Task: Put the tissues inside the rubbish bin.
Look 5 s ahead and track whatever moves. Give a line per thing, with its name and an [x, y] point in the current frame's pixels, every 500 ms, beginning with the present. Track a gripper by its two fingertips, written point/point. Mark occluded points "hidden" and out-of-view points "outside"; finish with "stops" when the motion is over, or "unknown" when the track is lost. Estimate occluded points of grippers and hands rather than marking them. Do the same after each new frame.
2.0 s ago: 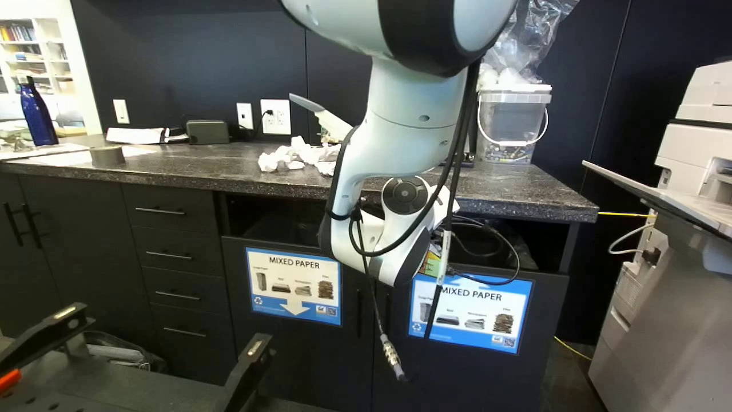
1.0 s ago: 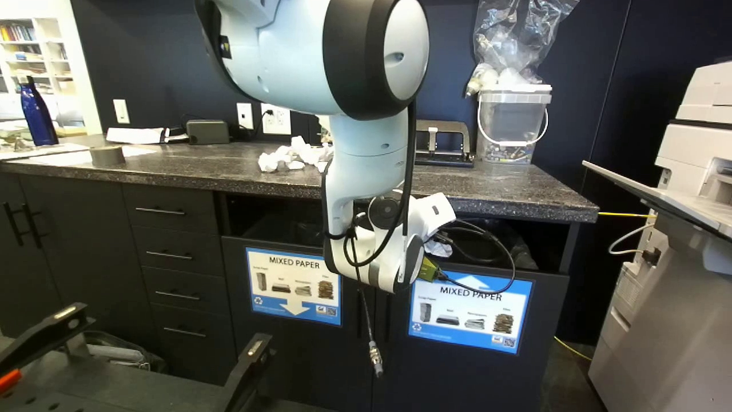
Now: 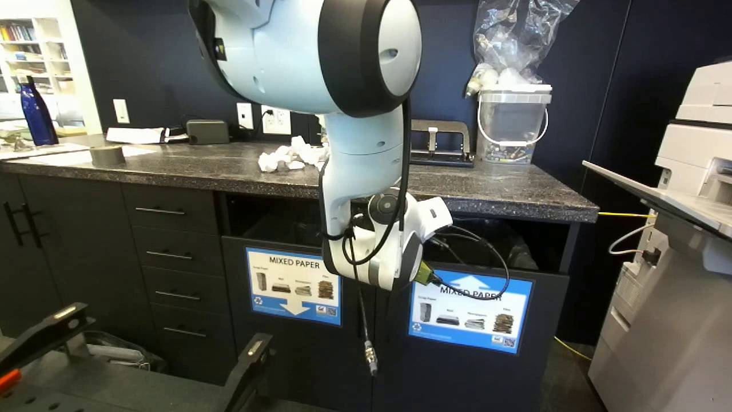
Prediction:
gripper: [439, 246]/[410, 236] [448, 244]/[416, 236] [463, 234]/[427, 230] [461, 212]/[420, 214] [392, 150]/[351, 153] [343, 144]/[309, 142] [335, 167]/[311, 160] [347, 170]/[328, 161] [350, 174]/[334, 166] [349, 174]/[338, 170] [343, 171]/[338, 171]

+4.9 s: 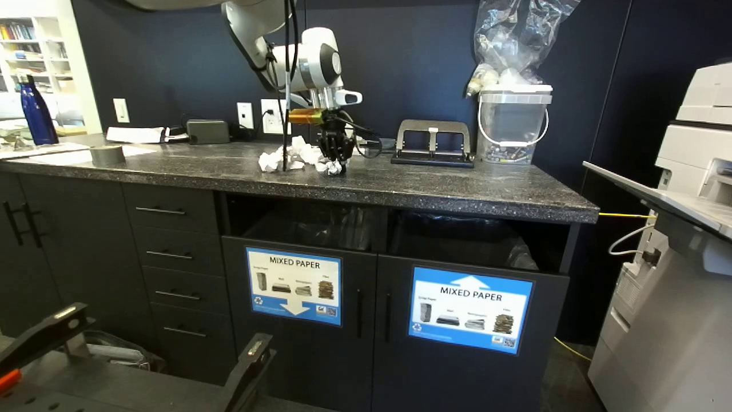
crumpled white tissue: [332, 167] [322, 167] [311, 171] [298, 178] [276, 215] [270, 250] hidden hidden hidden hidden hidden
gripper: [345, 172]/[339, 171] [333, 171]/[329, 171] [315, 176]/[311, 176] [310, 180]/[306, 179] [287, 210]/[283, 210] [276, 253]/[272, 252] [290, 264]/[286, 263] [300, 246]/[297, 245] [305, 233]/[302, 232] [311, 216]/[309, 215] [310, 214]/[306, 213]

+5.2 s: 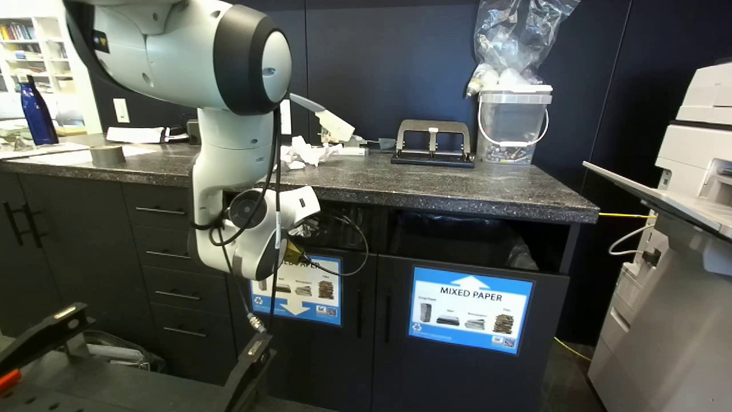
gripper: [311, 217]/[300, 213] [312, 226]/[287, 215] [317, 237]/[291, 227] [318, 237]/[290, 229] [303, 225]/[272, 218] [264, 206]/[229, 200] [258, 179]/[221, 177] [286, 152]/[254, 153] [298, 161]/[269, 161] [298, 166]/[276, 167] [295, 166]/[289, 167]

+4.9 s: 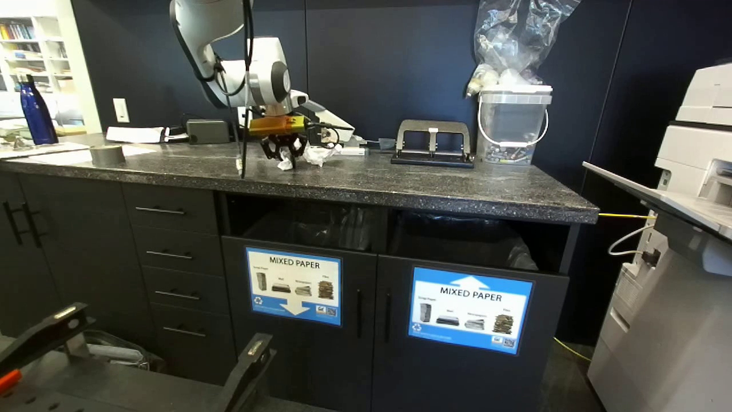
crumpled white tissue: [285, 159] [286, 160] [288, 160] [299, 181] [285, 229] [270, 245] hidden hidden hidden hidden hidden
gripper: [296, 166]/[288, 167] [291, 170]/[288, 171] [292, 170]/[289, 170] [310, 188]/[306, 188] [290, 247]/[285, 247] [278, 252]/[274, 252] [286, 241]/[282, 240] [289, 225]/[285, 223] [285, 227]/[282, 226] [285, 216]/[282, 214] [287, 215]/[278, 211]

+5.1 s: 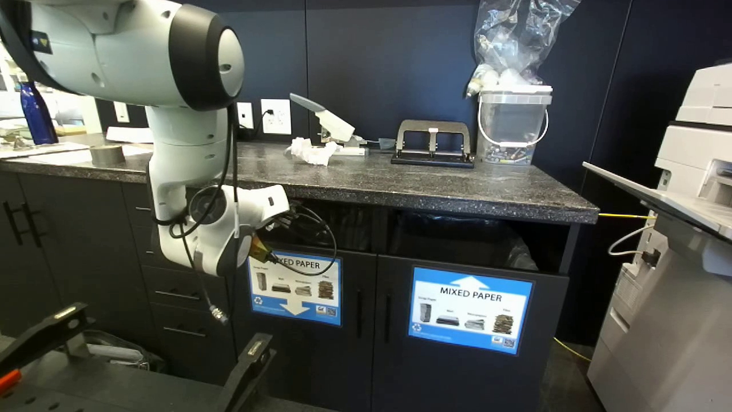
gripper: [288, 216]/[277, 211] [294, 218]/[270, 207] [297, 225]/[271, 217] [307, 223]/[279, 220] [307, 217]/[277, 218] [296, 195]/[261, 200] [297, 140]/[262, 146] [310, 134]/[279, 133] [312, 150]/[287, 142] [306, 137]/[289, 125] [307, 156]/[297, 144]

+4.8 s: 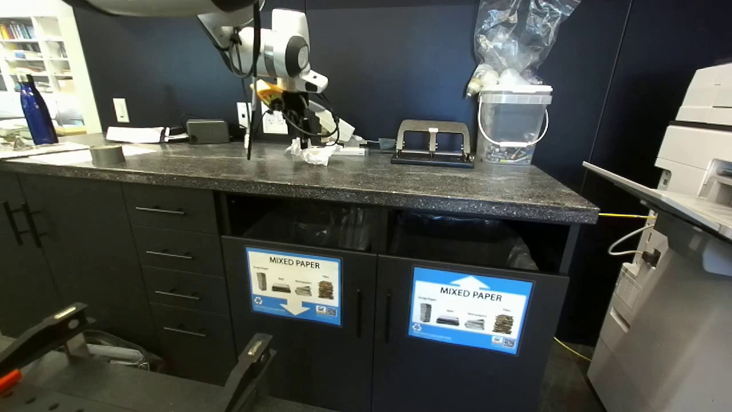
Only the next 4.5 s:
crumpled white tissue: [312, 152] [312, 152] [312, 152] [312, 152] [312, 152] [312, 152] [307, 154] [301, 156] [293, 157] [290, 162]
gripper: [306, 148]/[294, 136] [310, 161]/[302, 147] [316, 157]/[309, 142] [317, 155]/[307, 141] [315, 159]/[304, 146] [315, 159]/[307, 151] [312, 159]/[311, 158] [308, 162]/[306, 161] [300, 164]/[298, 164] [295, 169]/[292, 169]

